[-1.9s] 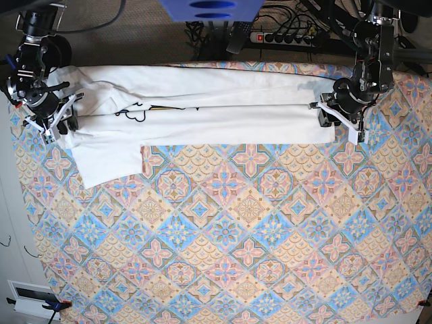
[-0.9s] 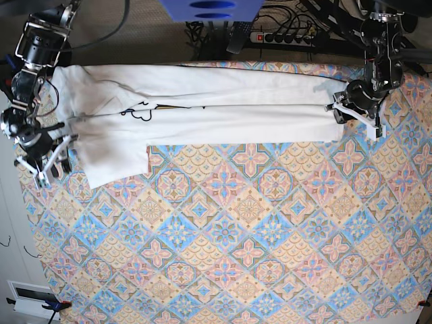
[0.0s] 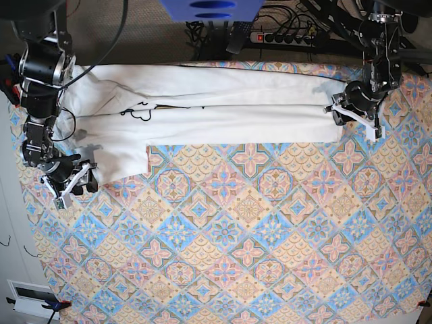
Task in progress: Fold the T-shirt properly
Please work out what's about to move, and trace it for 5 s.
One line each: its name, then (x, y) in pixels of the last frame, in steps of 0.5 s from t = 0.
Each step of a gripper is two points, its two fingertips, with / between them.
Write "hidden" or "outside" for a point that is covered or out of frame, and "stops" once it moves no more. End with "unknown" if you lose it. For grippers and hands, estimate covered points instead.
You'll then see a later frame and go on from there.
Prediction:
robot's left gripper: (346, 118)/(335, 121) (345, 117)/(335, 120) (346, 117)/(335, 120) (354, 119)/(343, 123) (354, 120)/(343, 124) (354, 124)/(344, 127) (358, 123)/(347, 127) (358, 115)/(345, 117) (356, 106)/(341, 108) (353, 108)/(334, 108) (333, 117)/(314, 117)
robot's right gripper: (95, 179)/(82, 181) (97, 163)/(85, 166) (91, 163)/(90, 163) (80, 162)/(79, 162) (71, 147)/(70, 148) (72, 109)/(71, 110) (84, 92)/(76, 99) (73, 99)/(63, 106) (72, 100)/(63, 107) (72, 100)/(63, 107) (78, 104)/(69, 112)

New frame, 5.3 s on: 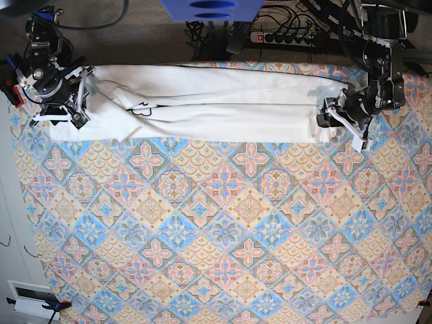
white T-shirt: (196, 104) (213, 106) (225, 107) (229, 108) (222, 107) stops
robot's left gripper: (331, 116)/(317, 117) (349, 124)/(347, 125) (387, 133)/(385, 133) (329, 130)/(327, 130) (283, 126)/(281, 127) (276, 127)/(262, 127) (328, 139)/(312, 140) (334, 130)/(318, 132) stops
robot's right gripper: (77, 105)/(68, 113) (78, 106)/(68, 113) (83, 105)/(74, 113) (81, 105)/(72, 113) (81, 105)/(72, 113) (81, 105)/(72, 113) (87, 92)/(77, 101) (121, 86)/(101, 102) (126, 125)/(104, 136) (127, 116)/(108, 123) (130, 102)/(113, 105)

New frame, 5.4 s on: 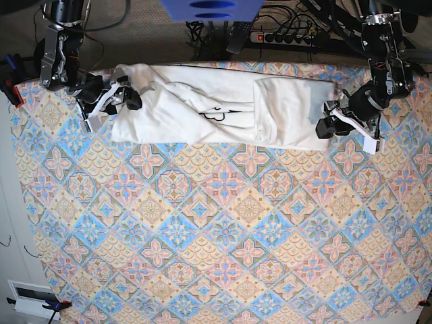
white T-shirt: (221, 107) (208, 113) (194, 120) (177, 129) (183, 130) (194, 129) (206, 127) (212, 127) (214, 126) stops
robot's left gripper: (333, 131)/(318, 132) (334, 131)/(318, 133) (334, 130)/(319, 132) (330, 126)/(325, 126) (325, 118)/(324, 118) (322, 117)/(322, 117) (322, 117)/(322, 117) (322, 117)/(322, 117) (322, 117)/(322, 117) (294, 106)/(293, 106) (255, 98)/(254, 97)
robot's right gripper: (143, 92)/(125, 96) (150, 88)/(148, 89) (112, 122)/(110, 122) (79, 145)/(77, 145) (111, 139)/(109, 140) (178, 137)/(176, 139) (214, 107)/(213, 109) (234, 112)/(229, 120) (259, 132)/(251, 142) (238, 157)/(229, 167) (188, 177)/(187, 177)

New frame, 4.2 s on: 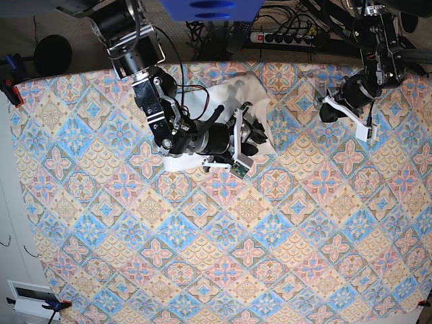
white T-shirt: (215, 124) (215, 123) (214, 123) (209, 125) (208, 130) (203, 134) (207, 136) (209, 137) (208, 138) (177, 146) (137, 155)
robot's left gripper: (322, 117)/(322, 117) (276, 99)/(275, 99) (247, 92)/(247, 92) (259, 107)/(259, 107) (257, 149)/(256, 149) (228, 179)/(228, 178) (291, 181)/(291, 181) (327, 140)/(326, 140) (330, 132)/(330, 132) stops
robot's right gripper: (257, 131)/(249, 141) (214, 168)/(205, 176) (186, 172)/(185, 173) (185, 153)/(185, 153) (152, 135)/(151, 136) (127, 136)/(126, 136) (185, 128)/(185, 128) (234, 131)/(234, 131) (236, 126)/(236, 126) (208, 141)/(208, 141) (161, 161)/(161, 161)

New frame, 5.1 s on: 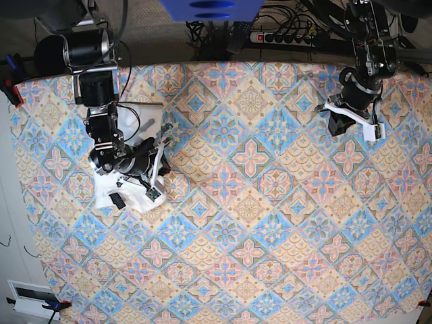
robot's left gripper: (331, 132)/(330, 132) (331, 132)/(330, 132) (330, 138)/(330, 138) (331, 139)/(330, 139) (331, 139)/(330, 139) (329, 134)/(328, 134) (327, 116)/(326, 116) (324, 71)/(324, 71) (335, 28)/(335, 28) (307, 5)/(306, 5) (287, 8)/(286, 8)
robot's right gripper: (161, 163)/(161, 163) (161, 146)/(161, 147) (164, 122)/(164, 122) (157, 121)/(156, 121) (152, 121)/(151, 122) (147, 116)/(147, 116) (150, 104)/(149, 105) (116, 58)/(115, 58) (107, 17)/(107, 17) outside outside

